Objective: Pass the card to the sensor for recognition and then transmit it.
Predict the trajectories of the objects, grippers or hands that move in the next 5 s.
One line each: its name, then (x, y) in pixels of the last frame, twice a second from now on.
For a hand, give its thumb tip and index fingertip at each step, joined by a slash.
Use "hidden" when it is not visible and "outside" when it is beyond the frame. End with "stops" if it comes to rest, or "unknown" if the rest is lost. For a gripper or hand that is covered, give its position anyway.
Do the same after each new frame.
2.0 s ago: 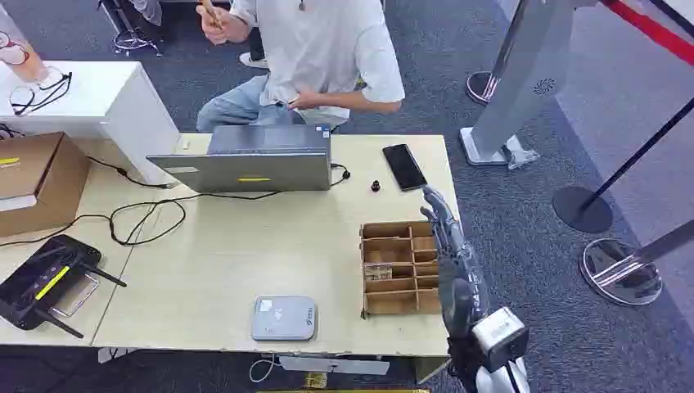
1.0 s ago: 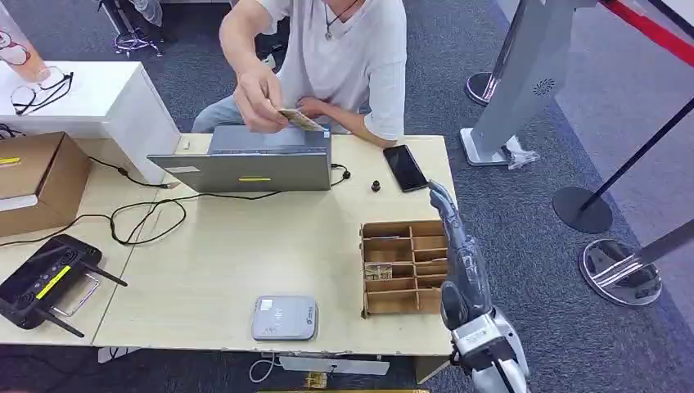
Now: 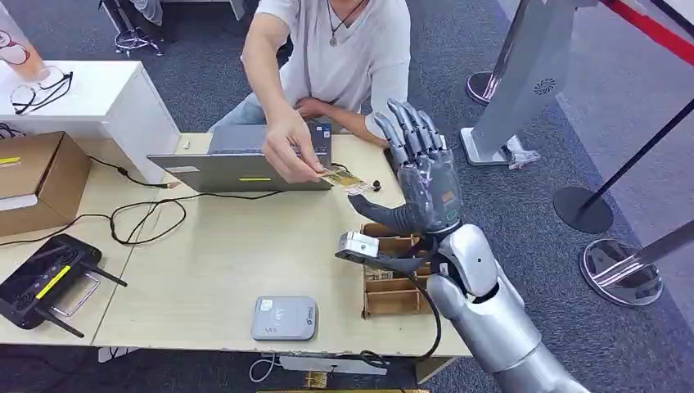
yellow printed card: (345, 179) (354, 181) (353, 183) (351, 183) (351, 180) (351, 182) (331, 210) (308, 248) (301, 259) (291, 286) (276, 311)
right robot hand: (352, 196)/(376, 115) (370, 195)/(369, 124) (366, 199)/(361, 131) (363, 195)/(357, 147) (363, 183)/(359, 172) (362, 183)/(360, 172) (345, 204)/(342, 192) (325, 233)/(321, 219) (318, 243)/(313, 227) (305, 267)/(300, 252) (291, 292)/(286, 277)
human hand on the left: (323, 170)/(319, 178) (332, 175)/(327, 182) (332, 177)/(329, 184) (331, 178)/(329, 186) (323, 159)/(320, 168) (265, 66)/(258, 82) (266, 76)/(259, 86) (275, 101)/(270, 105) (278, 105)/(273, 110) (286, 109)/(281, 114) (279, 110)/(274, 115)
human hand on the right: (297, 104)/(293, 114) (296, 104)/(292, 114) (296, 104)/(292, 114) (296, 104)/(292, 114) (296, 105)/(291, 115) (296, 106)/(290, 119) (296, 106)/(290, 119) (294, 106)/(289, 119) (283, 102)/(275, 112) (293, 92)/(288, 106) (286, 102)/(282, 115)

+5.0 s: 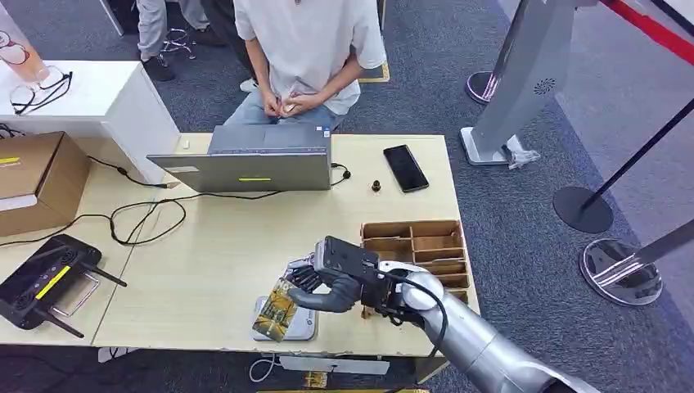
yellow printed card: (276, 311) (269, 324) (274, 314) (275, 317) (275, 322) (278, 321) (281, 316) (286, 312) stops
right robot hand: (291, 292)/(286, 277) (280, 307)/(278, 292) (286, 304)/(283, 290) (287, 307)/(283, 294) (286, 313)/(282, 299) (287, 312)/(284, 298) (291, 307)/(287, 294) (295, 304)/(292, 291) stops
human hand on the right: (286, 102)/(282, 115) (278, 105)/(272, 118) (277, 107)/(272, 120) (281, 107)/(277, 120) (287, 106)/(284, 119) (285, 106)/(282, 119) (278, 106)/(274, 119) (272, 106)/(268, 119) (275, 106)/(272, 119) (285, 106)/(282, 119) (285, 106)/(282, 119)

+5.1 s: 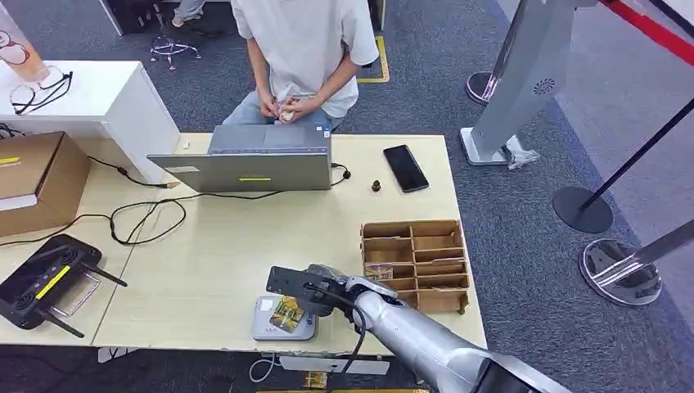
yellow printed card: (288, 312) (287, 312) (285, 310) (279, 300) (270, 285) (267, 267) (267, 236) (279, 187) (298, 136) (300, 126) (296, 130)
right robot hand: (298, 303)/(295, 290) (297, 303)/(294, 290) (296, 300)/(293, 287) (289, 289)/(287, 276) (282, 273)/(281, 261) (280, 254)/(278, 241) (284, 225)/(281, 211) (299, 181)/(298, 165) (318, 136)/(319, 122) (314, 127)/(312, 111) (302, 139)/(295, 111)
human hand on the left: (278, 111)/(273, 116) (268, 106)/(264, 112) (266, 105)/(261, 111) (275, 108)/(271, 114) (288, 108)/(285, 115) (288, 107)/(285, 115) (273, 105)/(269, 114) (264, 102)/(258, 111) (264, 105)/(258, 113) (274, 112)/(269, 120) (277, 115)/(271, 123)
human hand on the right: (284, 106)/(281, 119) (271, 107)/(268, 119) (265, 109)/(261, 119) (277, 109)/(273, 120) (298, 106)/(292, 118) (300, 104)/(295, 116) (290, 82)/(276, 100) (300, 91)/(276, 100) (314, 97)/(279, 111) (314, 117)/(279, 141) (304, 120)/(274, 135)

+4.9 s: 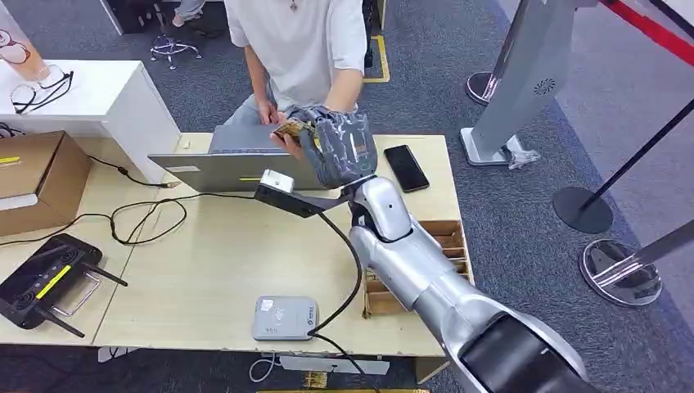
yellow printed card: (295, 130) (298, 130) (297, 66) (296, 80) (293, 92) (286, 98) (279, 104) (270, 91) (281, 80) (284, 75) (276, 76)
right robot hand: (305, 134)/(295, 117) (293, 158)/(295, 88) (265, 169)/(286, 92) (280, 192)/(301, 113) (299, 216)/(320, 134) (321, 239)/(344, 157) (344, 262)/(368, 180) (350, 268)/(375, 185) (349, 267)/(377, 188) (356, 267)/(375, 197) (363, 272)/(366, 206)
human hand on the left: (278, 115)/(271, 123) (276, 115)/(271, 123) (280, 115)/(273, 123) (285, 110)/(281, 118) (285, 103)/(281, 111) (276, 92)/(271, 100) (266, 81)/(261, 90) (268, 76)/(259, 85) (279, 66)/(268, 75) (283, 59)/(270, 69) (277, 62)/(265, 70)
human hand on the right: (304, 119)/(272, 137) (306, 120)/(280, 126) (307, 60)/(282, 72) (306, 75)/(286, 87) (303, 86)/(286, 98) (295, 92)/(279, 103) (288, 99)/(272, 109) (275, 93)/(266, 104) (289, 90)/(280, 102) (297, 89)/(288, 101) (287, 93)/(277, 104)

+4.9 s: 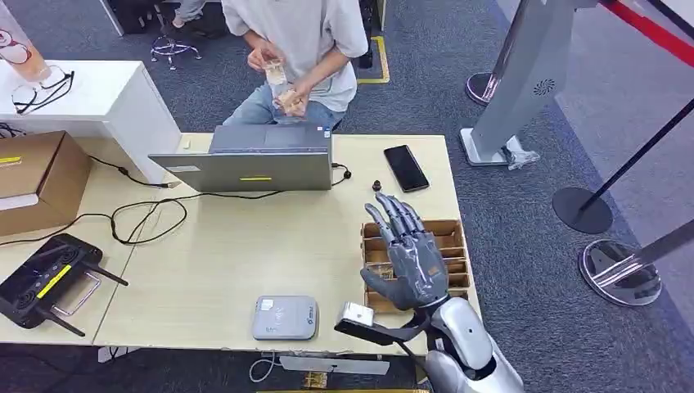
yellow printed card: (275, 74) (276, 85) (295, 82) (283, 85) (276, 93) (280, 89) (290, 76) (284, 75) stops
right robot hand: (362, 271)/(367, 205) (367, 276)/(365, 211) (370, 269)/(368, 206) (372, 267)/(368, 204) (374, 265)/(369, 202) (375, 266)/(370, 205) (378, 262)/(371, 211) (380, 259)/(375, 215) (383, 257)/(378, 217) (386, 253)/(382, 218) (386, 248)/(383, 222)
human hand on the left: (276, 60)/(265, 67) (278, 71)/(267, 79) (295, 68)/(282, 77) (283, 72)/(272, 83) (270, 66)/(262, 76) (277, 68)/(268, 77) (286, 59)/(277, 69) (281, 59)/(273, 68) stops
human hand on the right: (288, 94)/(278, 104) (283, 86)/(274, 101) (304, 78)/(293, 94) (291, 81)/(282, 96) (286, 90)/(277, 106) (286, 88)/(277, 102) (303, 87)/(292, 99) (294, 84)/(284, 97) stops

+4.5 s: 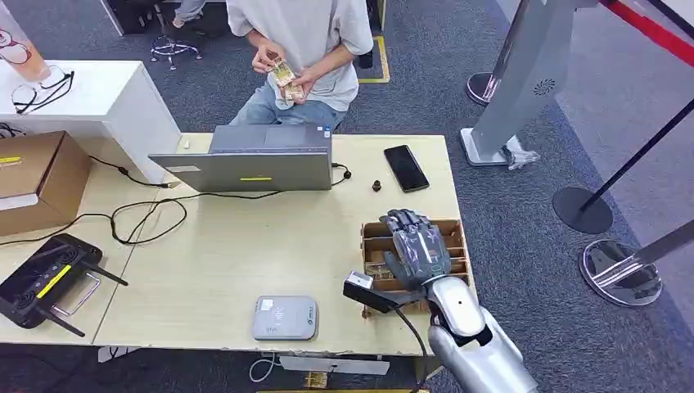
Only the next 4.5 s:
yellow printed card: (283, 74) (283, 77) (284, 80) (282, 82) (278, 82) (269, 86) (273, 97) (293, 110) (285, 111) (271, 113)
thin dark card: (386, 238) (386, 237) (387, 237) (386, 235) (385, 230) (382, 221) (379, 210) (373, 194) (352, 174) (319, 152)
right robot hand: (386, 253)/(382, 218) (386, 248)/(383, 222) (387, 244)/(385, 225) (386, 239)/(385, 226) (385, 233)/(384, 223) (384, 226)/(382, 214) (382, 215)/(381, 203) (380, 202)/(377, 190) (362, 180)/(361, 169) (326, 158)/(324, 147)
human hand on the left: (281, 60)/(271, 68) (283, 63)/(273, 73) (286, 66)/(274, 77) (285, 70)/(275, 82) (279, 75)/(273, 88) (268, 79)/(262, 93) (273, 89)/(269, 104) (286, 105)/(282, 117) (276, 106)/(273, 118) (275, 106)/(261, 116)
human hand on the right: (293, 81)/(284, 96) (292, 80)/(283, 93) (290, 78)/(282, 91) (286, 76)/(279, 91) (278, 75)/(274, 93) (269, 72)/(269, 97) (288, 85)/(278, 105) (349, 106)/(314, 102) (368, 145)/(330, 144) (336, 161)/(294, 160)

